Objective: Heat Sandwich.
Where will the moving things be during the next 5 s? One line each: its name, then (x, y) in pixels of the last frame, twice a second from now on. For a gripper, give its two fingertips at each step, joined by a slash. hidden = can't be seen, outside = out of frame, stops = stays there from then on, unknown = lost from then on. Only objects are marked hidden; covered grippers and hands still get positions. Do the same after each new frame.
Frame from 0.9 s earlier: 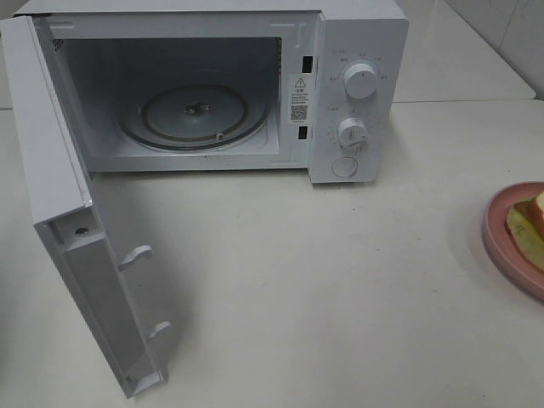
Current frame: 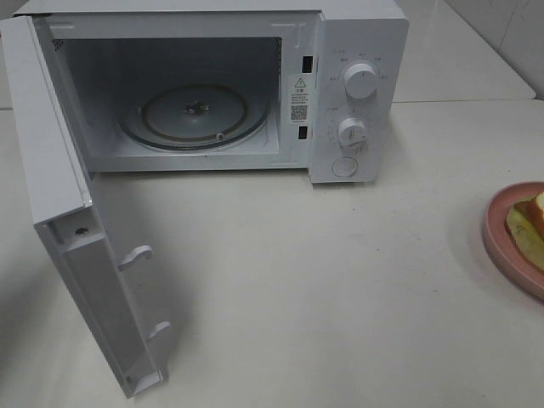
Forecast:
white microwave door: (75, 194) (123, 171) (164, 137) (176, 108) (176, 107) (176, 106) stops
black robot gripper: outside (85, 137)/(87, 190) (116, 130)/(126, 178) (172, 114)/(200, 155) (228, 100)/(265, 137) (267, 101)/(307, 135) (274, 96)/(312, 127) (258, 95)/(298, 126) (277, 156)/(286, 182) (252, 250)/(261, 287) (178, 245)/(179, 289)

